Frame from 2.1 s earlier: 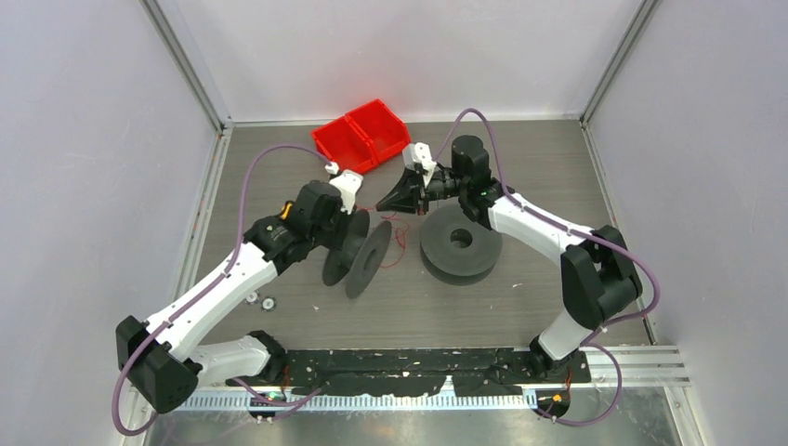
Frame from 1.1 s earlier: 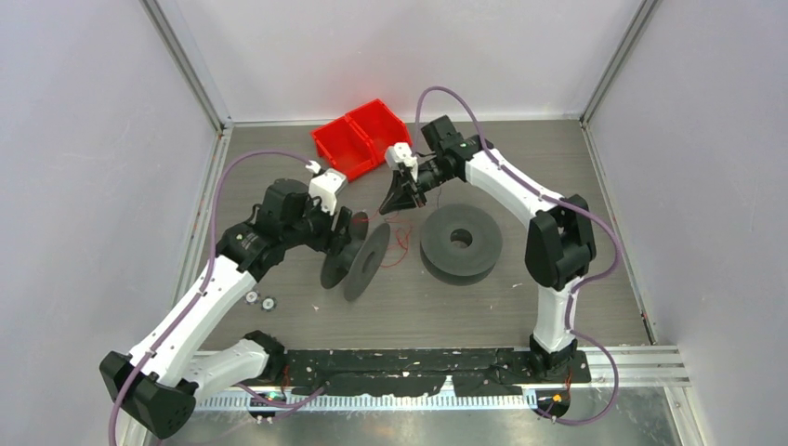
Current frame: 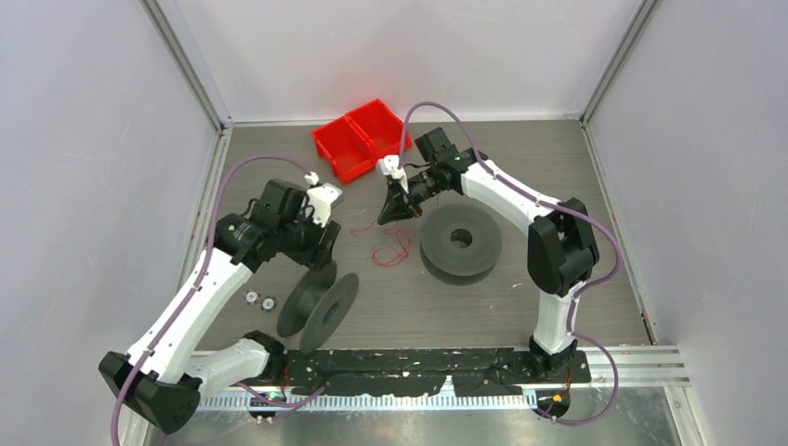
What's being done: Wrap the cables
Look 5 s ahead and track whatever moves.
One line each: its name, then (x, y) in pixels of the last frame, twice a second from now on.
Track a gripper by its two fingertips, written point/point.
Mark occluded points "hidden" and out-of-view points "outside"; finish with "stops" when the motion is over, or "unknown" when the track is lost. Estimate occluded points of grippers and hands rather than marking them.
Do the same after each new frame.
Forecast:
dark grey spool: (318, 306) (323, 297) (343, 255) (348, 250) (350, 247) (347, 248) (347, 248) (346, 249) (344, 250) (347, 252) (351, 252)
robot's left gripper: (312, 248)/(331, 260) (318, 278)/(319, 279) (341, 228)/(342, 228) (338, 222)/(348, 229) (320, 209)/(335, 217) (324, 221)/(342, 230) (327, 222)/(345, 230) (331, 218)/(347, 225) (338, 221)/(340, 222) (338, 221)/(341, 222) (330, 214)/(343, 220)

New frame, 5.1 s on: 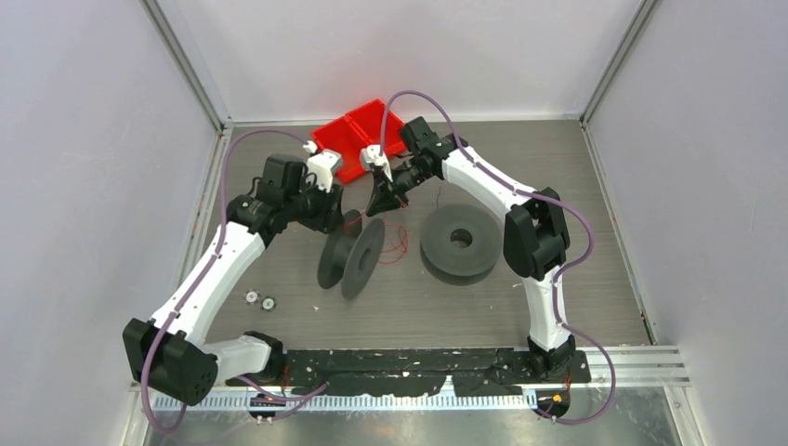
dark grey spool: (351, 253) (352, 256) (351, 256) (351, 256) (350, 256) (341, 256) (319, 229) (319, 228) (321, 227) (316, 203) (304, 179)
thin red cable: (389, 238) (388, 238) (388, 238) (387, 236) (387, 236) (383, 239) (361, 239) (340, 226) (341, 232) (342, 230) (334, 239)
robot's left gripper: (329, 214)/(343, 220) (330, 219)/(345, 230) (334, 219)/(350, 228) (334, 218)/(349, 224) (342, 222)/(345, 223) (341, 229)/(342, 230) (311, 198)/(312, 198) (306, 201)/(307, 201) (303, 193)/(304, 194) (298, 179)/(299, 179) (277, 143)/(278, 143)
robot's right gripper: (366, 215)/(366, 214) (364, 211)/(364, 210) (364, 211)/(363, 210) (363, 212)/(362, 211) (363, 212)/(363, 211) (363, 213)/(362, 211) (380, 230)/(380, 204) (352, 239)/(355, 208) (364, 279)/(362, 251) (344, 284)/(343, 264) (338, 330)/(338, 329)

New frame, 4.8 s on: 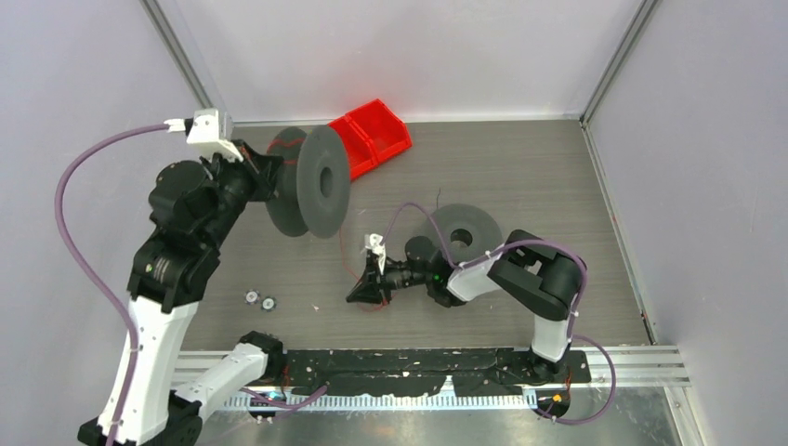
dark grey spool: (308, 181) (299, 176) (311, 218) (321, 241) (325, 233) (322, 222) (319, 211) (311, 207) (308, 206) stops
thin red cable: (343, 232) (324, 246) (337, 224) (350, 221) (365, 252) (350, 237) (336, 222) (344, 228) (348, 236) (351, 238) (357, 238)
robot's left gripper: (280, 154)/(281, 154) (272, 145)/(273, 145) (303, 186)/(304, 186) (320, 219)/(321, 219) (308, 194)/(309, 195) (305, 178)/(306, 178) (294, 169)/(295, 169) (284, 167)/(285, 168) stops
robot's right gripper: (346, 299)/(346, 298) (339, 344)/(339, 343) (314, 266)/(314, 265) (356, 192)/(357, 190) (371, 251)/(372, 247) (349, 260)/(349, 246) (353, 273)/(353, 257) (358, 282)/(358, 265) (360, 290)/(360, 271) (363, 318)/(363, 301) (366, 316)/(366, 315)

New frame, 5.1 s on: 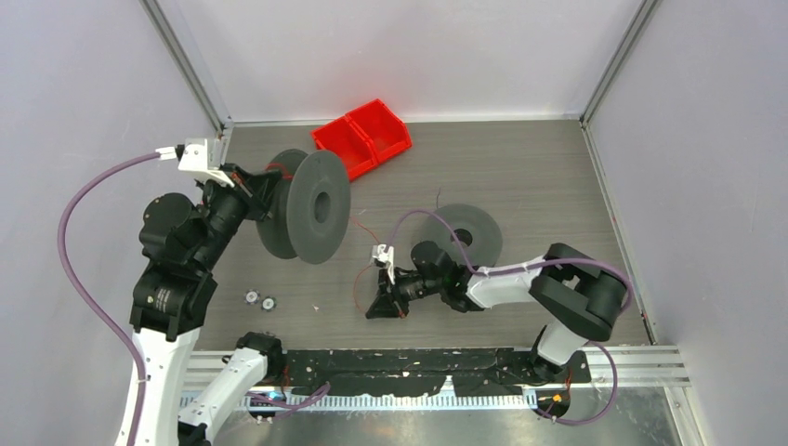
dark grey spool: (304, 206) (296, 210) (308, 239) (316, 240) (314, 210) (314, 202) (315, 221) (318, 227) (327, 235) stops
thin red cable: (358, 238) (316, 256) (313, 208) (308, 219) (309, 206) (306, 203) (307, 215) (312, 226) (322, 231) stops
robot's left gripper: (278, 169)/(279, 169) (274, 177)/(275, 176) (296, 204)/(297, 204) (299, 209)/(300, 209) (285, 178)/(286, 177) (281, 179)/(282, 179) (291, 193)/(292, 193) (306, 194)/(308, 194) (331, 205)/(331, 205) (329, 201)/(330, 201) (309, 205)/(311, 205)
robot's right gripper: (366, 315)/(366, 314) (333, 323)/(333, 322) (320, 161)/(320, 160) (376, 152)/(376, 152) (362, 244)/(362, 244) (325, 234)/(325, 233) (317, 237)/(317, 236) (314, 242)/(315, 242) (323, 252)/(323, 252) (326, 248)/(326, 248) (327, 234)/(327, 233)

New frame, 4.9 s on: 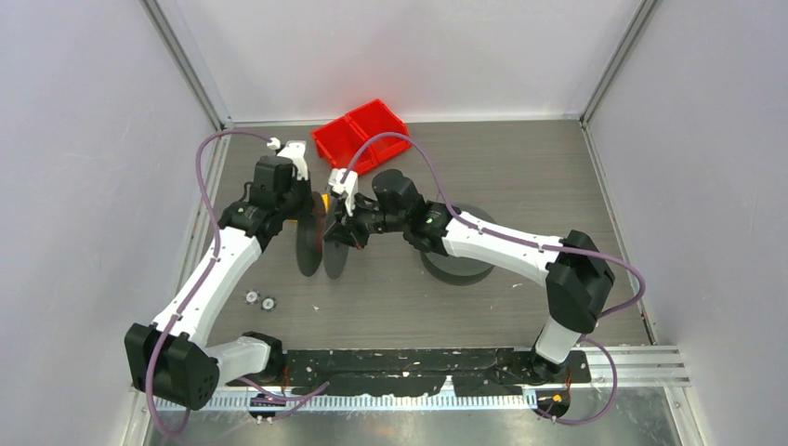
dark grey spool: (323, 235) (323, 235) (323, 235) (324, 236) (323, 228) (321, 219) (327, 221) (336, 225) (349, 222) (368, 215) (372, 211)
thin red cable: (320, 229) (321, 234) (321, 238) (324, 239) (326, 232) (327, 225) (331, 226) (337, 228) (349, 227) (368, 226) (372, 223)
robot's left gripper: (313, 204)/(314, 204) (303, 208)/(304, 208) (295, 214)/(296, 213) (299, 220)/(300, 219) (299, 218)/(300, 218) (305, 212)/(306, 211) (309, 213)/(310, 213) (319, 218)/(320, 218) (329, 228)/(330, 228) (340, 232)/(340, 231) (346, 227)/(346, 226)
robot's right gripper: (327, 235)/(327, 234) (329, 228)/(330, 228) (326, 222)/(327, 222) (338, 231)/(339, 230) (344, 245)/(345, 244) (346, 246)/(347, 245) (340, 240)/(340, 239) (339, 248)/(339, 248) (355, 253)/(356, 252) (374, 247)/(375, 246) (377, 239)/(379, 237)

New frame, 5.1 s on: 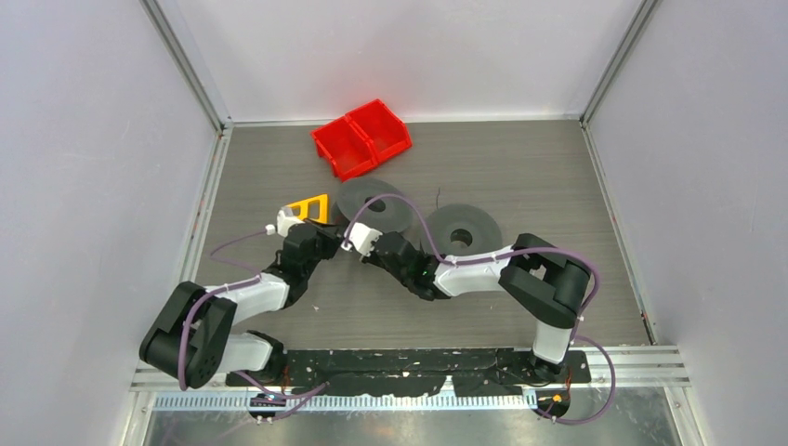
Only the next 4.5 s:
thin red cable: (372, 223) (373, 223) (373, 224) (373, 227) (374, 231) (375, 234) (377, 242) stops
robot's left gripper: (345, 227)/(346, 227) (345, 227)/(346, 226) (346, 226)/(346, 225) (348, 230)/(348, 229) (347, 230)/(348, 229) (350, 231)/(350, 231) (351, 234)/(351, 232) (348, 246)/(350, 238) (339, 245)/(342, 234) (337, 244)/(339, 232)
robot's right gripper: (377, 240)/(379, 236) (382, 245)/(386, 239) (388, 245)/(392, 239) (379, 247)/(380, 247) (379, 245)/(380, 244) (380, 244)/(383, 243) (385, 248)/(390, 247) (389, 248)/(394, 247) (392, 240)/(398, 238) (394, 235)/(402, 233)

